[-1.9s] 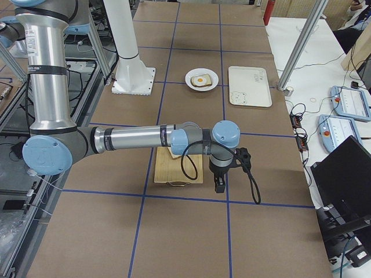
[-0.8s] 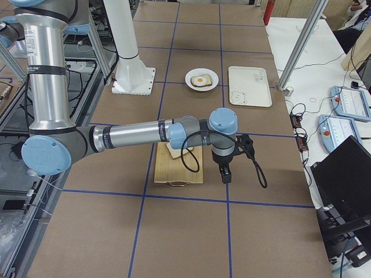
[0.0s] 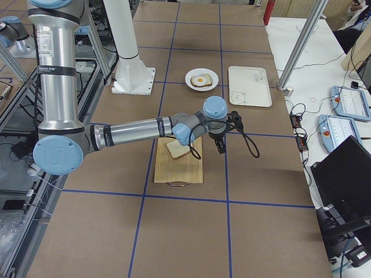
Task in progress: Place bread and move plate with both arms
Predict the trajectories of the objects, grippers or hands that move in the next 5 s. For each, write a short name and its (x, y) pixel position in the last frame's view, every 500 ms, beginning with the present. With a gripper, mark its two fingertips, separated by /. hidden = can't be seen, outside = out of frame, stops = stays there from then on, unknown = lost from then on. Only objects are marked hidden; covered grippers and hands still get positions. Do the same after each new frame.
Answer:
robot's right gripper: (212, 133)/(218, 149) (194, 138)/(200, 152) (181, 147)/(186, 157) (182, 148)/(186, 157) (184, 150)/(186, 156) (183, 149)/(186, 155) (183, 151)/(186, 156) (183, 150)/(186, 155) (182, 151)/(185, 156) (182, 152)/(184, 156) (181, 154)/(181, 154)

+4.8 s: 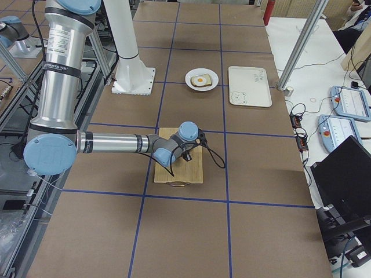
plain bread slice: hidden hidden hidden hidden (185, 127) (206, 97) (204, 87) (202, 79) stops
robot's right gripper: (182, 153)/(183, 155) (180, 155)/(180, 155) (179, 150)/(179, 150) (179, 142)/(179, 142) (188, 131)/(189, 131) (211, 98)/(211, 98) (210, 69)/(210, 69) (202, 69)/(203, 70) (203, 74)/(203, 74) (197, 77)/(197, 77) (199, 79)/(199, 79)

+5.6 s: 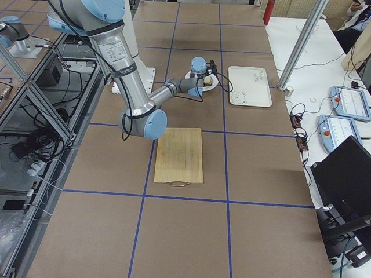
robot's left gripper: outside outside (230, 2)/(229, 5) (224, 24)/(226, 24) (210, 52)/(211, 51) (201, 62)/(202, 60) (198, 67)/(198, 66) (198, 69)/(199, 68) (198, 69)/(199, 68) (199, 71)/(200, 71) (200, 72)/(200, 72)
robot's right gripper: (201, 78)/(202, 82) (215, 77)/(218, 89) (235, 101)/(240, 113) (238, 141)/(245, 156) (228, 166)/(235, 184) (226, 169)/(232, 188) (225, 170)/(231, 189) (219, 172)/(224, 192) (214, 178)/(216, 198) stops

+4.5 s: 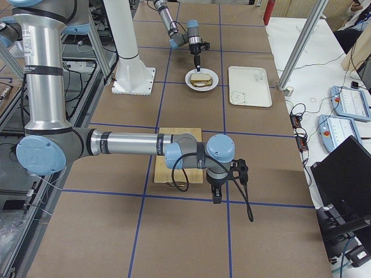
plain bread slice: (201, 78) (200, 77) (200, 77) (200, 76) (209, 71) (224, 72) (240, 73) (249, 75) (248, 77) stops
round white plate: (202, 79) (202, 79) (201, 79) (201, 79) (211, 73) (226, 74) (242, 75) (251, 77) (250, 78) stops
toast with fried egg: (201, 81) (201, 80) (201, 80) (201, 80) (210, 74) (225, 75) (241, 76) (250, 78) (249, 79) stops
robot's left gripper: (199, 71)/(200, 71) (200, 72)/(200, 72) (199, 71)/(199, 71) (198, 68)/(198, 68) (204, 65)/(204, 64) (223, 61)/(224, 60) (238, 66)/(239, 66) (240, 73)/(240, 72) (232, 72)/(237, 70) (222, 60)/(226, 57) (227, 40)/(226, 43)

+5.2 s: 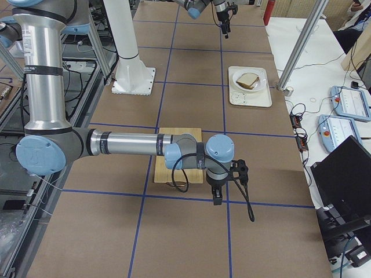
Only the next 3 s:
robot's left gripper: (231, 31)/(229, 37) outside/(234, 7) outside outside stops

